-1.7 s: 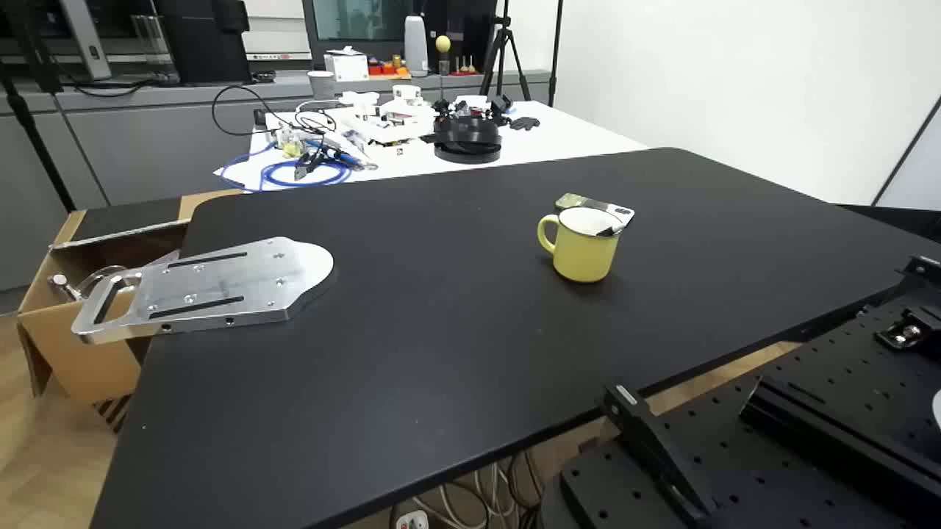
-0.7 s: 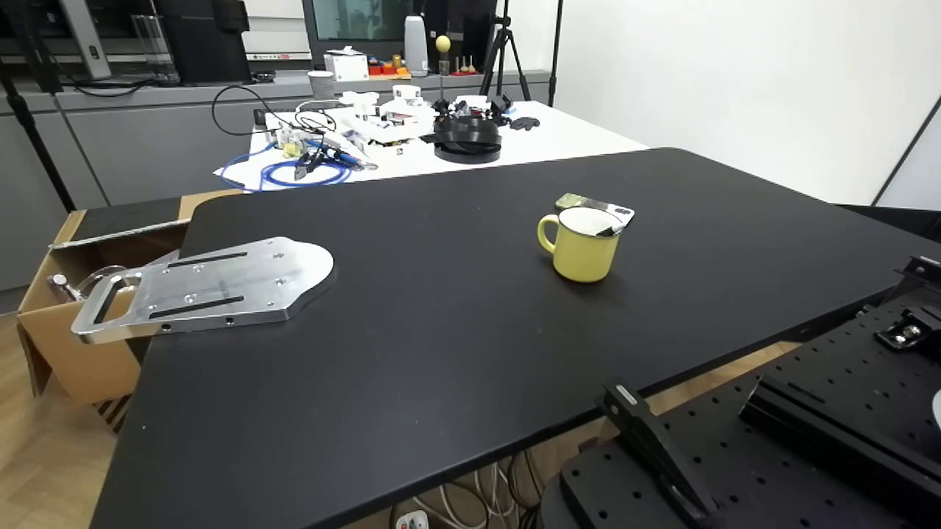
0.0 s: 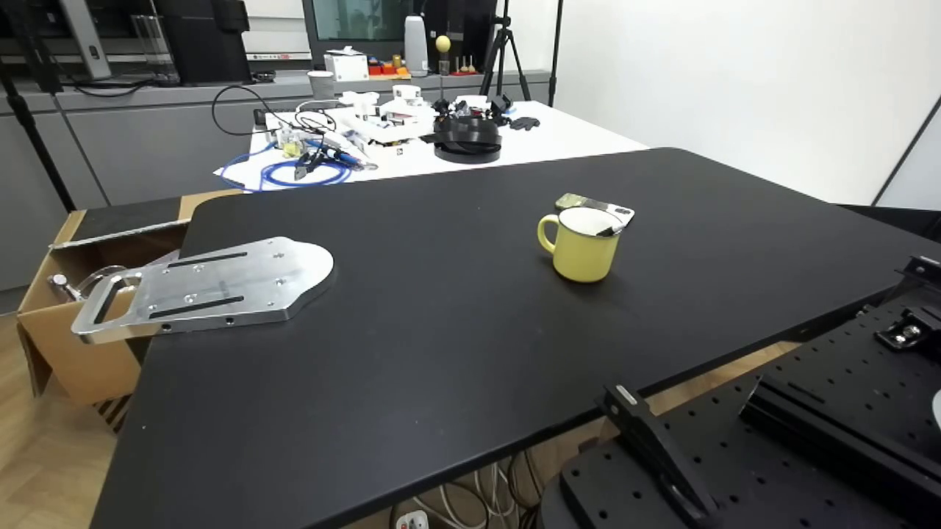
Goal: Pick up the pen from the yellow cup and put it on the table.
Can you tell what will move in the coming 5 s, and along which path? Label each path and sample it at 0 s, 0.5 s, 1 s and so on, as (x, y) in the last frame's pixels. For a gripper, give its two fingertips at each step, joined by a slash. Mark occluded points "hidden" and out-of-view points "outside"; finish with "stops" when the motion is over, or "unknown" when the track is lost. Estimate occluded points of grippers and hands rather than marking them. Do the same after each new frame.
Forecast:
gripper: outside outside/(597, 17) (639, 46)/(587, 70) (634, 98)/(582, 120) (619, 138)/(571, 153) (636, 168)/(591, 182) (640, 200)/(595, 215) (628, 212)/(583, 225) (624, 218)/(579, 230) (630, 220)/(584, 233) (638, 222)/(593, 235)

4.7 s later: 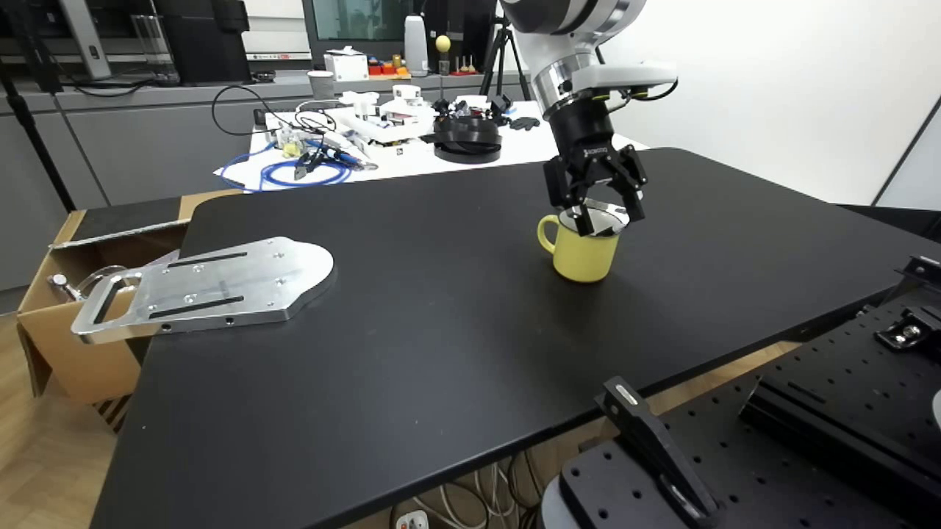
black and white pen: (594, 242) (594, 242) (594, 242) (594, 242) (587, 228) (578, 196) (567, 160) (553, 134) (536, 138) (534, 165) (532, 192)
gripper: (634, 221)/(588, 234) (638, 228)/(600, 239) (628, 237)/(613, 242) (623, 239)/(618, 240) (617, 224)/(612, 225) (603, 175)/(598, 176) (591, 131)/(586, 131) (578, 102)/(573, 102) (549, 118)/(545, 118) (534, 158)/(530, 159) (536, 191)/(532, 192)

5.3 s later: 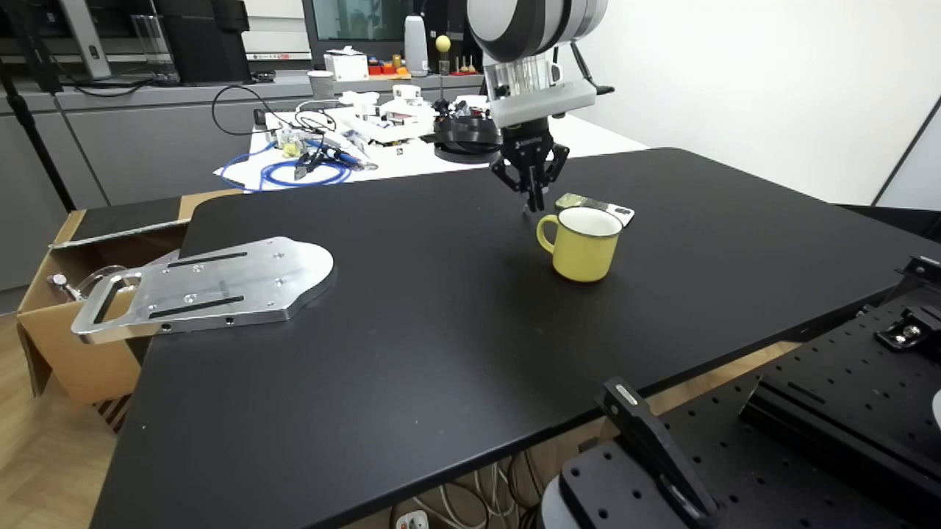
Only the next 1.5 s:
gripper: (537, 208)/(533, 209) (542, 225)/(537, 226) (549, 224)/(530, 229) (554, 194)/(512, 204)

